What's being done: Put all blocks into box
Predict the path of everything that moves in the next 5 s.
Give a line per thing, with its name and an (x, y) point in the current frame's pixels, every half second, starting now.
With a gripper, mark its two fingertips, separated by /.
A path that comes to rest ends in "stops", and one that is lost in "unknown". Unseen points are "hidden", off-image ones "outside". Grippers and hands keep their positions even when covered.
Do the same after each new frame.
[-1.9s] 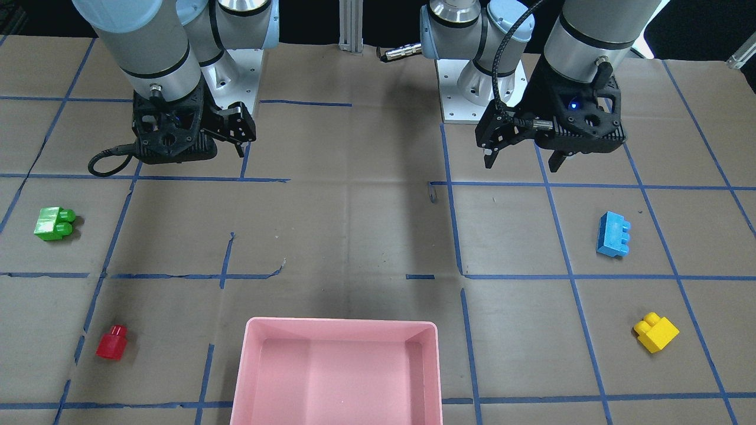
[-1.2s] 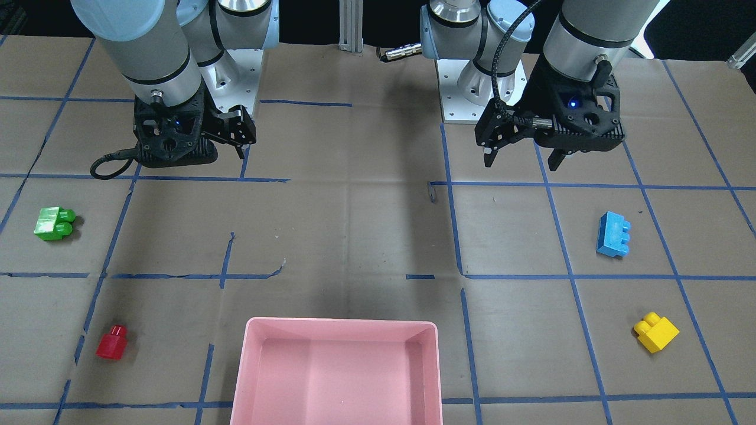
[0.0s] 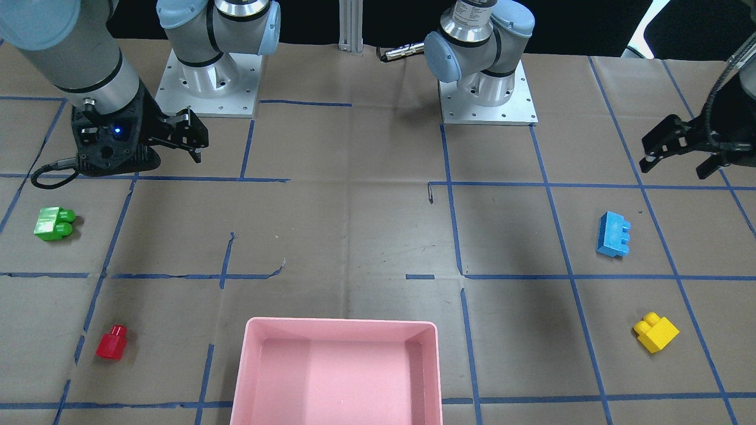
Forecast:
green block: (55, 223) (55, 223) (55, 223) (55, 223) (55, 223) (55, 223) (55, 223) (51, 224) (47, 226) (45, 228) (68, 254)
blue block: (613, 235) (613, 235) (613, 235) (613, 235) (613, 235) (613, 235) (616, 234) (635, 230) (654, 226) (671, 224) (638, 263)
robot's left gripper: (689, 178)/(636, 172) (721, 179)/(671, 164) (714, 213)/(666, 193) (681, 246)/(638, 229) (650, 248)/(611, 233) (633, 250)/(596, 236) (630, 255)/(595, 241) (622, 251)/(598, 241) (639, 249)/(613, 240) (685, 241)/(655, 235) (688, 268)/(655, 267)
robot's right gripper: (199, 159)/(142, 167) (125, 161)/(66, 172) (85, 182)/(27, 193) (99, 206)/(49, 217) (76, 218)/(27, 227) (65, 220)/(19, 226) (63, 220)/(19, 223) (76, 218)/(34, 221) (79, 219)/(37, 222) (59, 222)/(29, 223) (25, 226)/outside

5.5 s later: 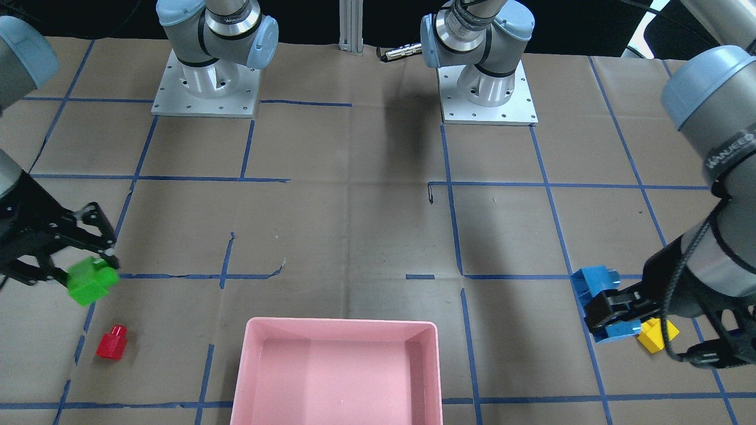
green block: (92, 281) (203, 330) (288, 370) (305, 387) (318, 400) stops
blue block: (605, 303) (559, 281) (527, 267) (525, 276) (524, 283) hidden hidden hidden hidden (372, 393) (372, 393)
red block: (112, 342) (112, 342) (112, 342) (112, 342) (112, 342) (112, 342) (112, 342) (112, 342) (112, 342) (112, 342) (162, 351)
robot's left gripper: (625, 319)/(588, 324) (559, 306)/(521, 311) (545, 281)/(508, 285) (545, 284)/(508, 289) (535, 312)/(497, 318) (471, 369)/(432, 373) (408, 392)/(372, 394) (403, 399)/(362, 401) (458, 387)/(398, 393) (612, 331)/(546, 333) (720, 303)/(659, 290)
robot's right gripper: (116, 269)/(78, 288) (240, 324)/(210, 357) (311, 342)/(286, 380) (321, 328)/(285, 381) (224, 310)/(176, 352) (126, 294)/(67, 308) (124, 315)/(73, 316) (133, 341)/(86, 341) (136, 346)/(100, 347) (126, 347)/(107, 348) (117, 329)/(96, 331)

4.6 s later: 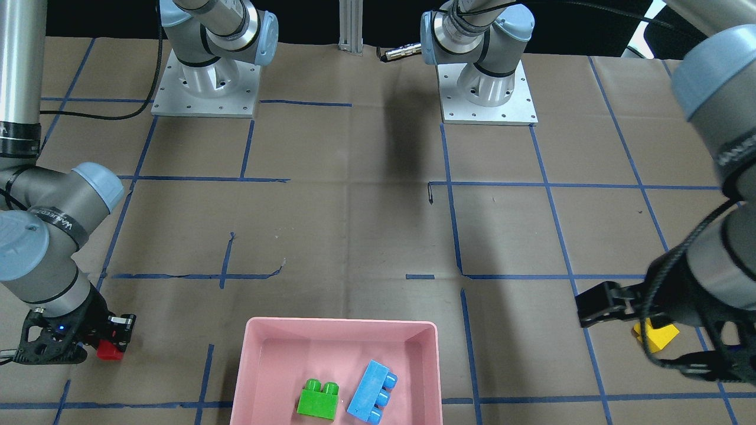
red block: (112, 342) (183, 355) (254, 367) (315, 376) (370, 383) (382, 379) (389, 374) (390, 373) (390, 373) (390, 373) hidden
yellow block: (656, 332) (656, 332) (656, 332) (656, 332) (656, 332) (652, 331) (648, 330) (637, 337) (624, 347) (611, 356) (509, 376)
robot's left gripper: (656, 319)/(592, 317) (738, 306)/(677, 287) outside/(717, 299) (729, 364)/(684, 324) (681, 355)/(642, 321) (664, 343)/(629, 311) (655, 339)/(630, 317) (674, 343)/(648, 322) (724, 349)/(688, 330) (667, 354)/(628, 344) (501, 356)/(463, 359)
robot's right gripper: (123, 346)/(104, 347) (126, 320)/(104, 323) (239, 337)/(216, 349) (351, 391)/(333, 410) (380, 379)/(346, 418) (335, 347)/(287, 386) (263, 240)/(206, 267) (282, 133)/(224, 145) (275, 107)/(220, 115) (257, 112)/(203, 118) (256, 119)/(200, 125)

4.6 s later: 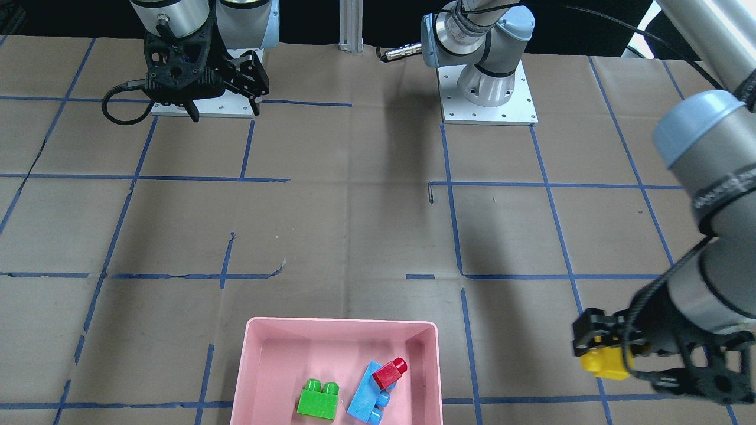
yellow block: (607, 359) (467, 384) (407, 410) (403, 421) stops
robot's left gripper: (622, 355)/(583, 349) (461, 363)/(423, 367) (412, 407)/(376, 414) (424, 405)/(372, 414) (478, 347)/(418, 351) (531, 250)/(471, 248) (536, 180)/(478, 176) (535, 169)/(478, 164) stops
robot's right gripper: (256, 113)/(201, 119) (256, 121)/(200, 128) (257, 125)/(202, 131) (258, 130)/(202, 137) (258, 131)/(202, 137) stops

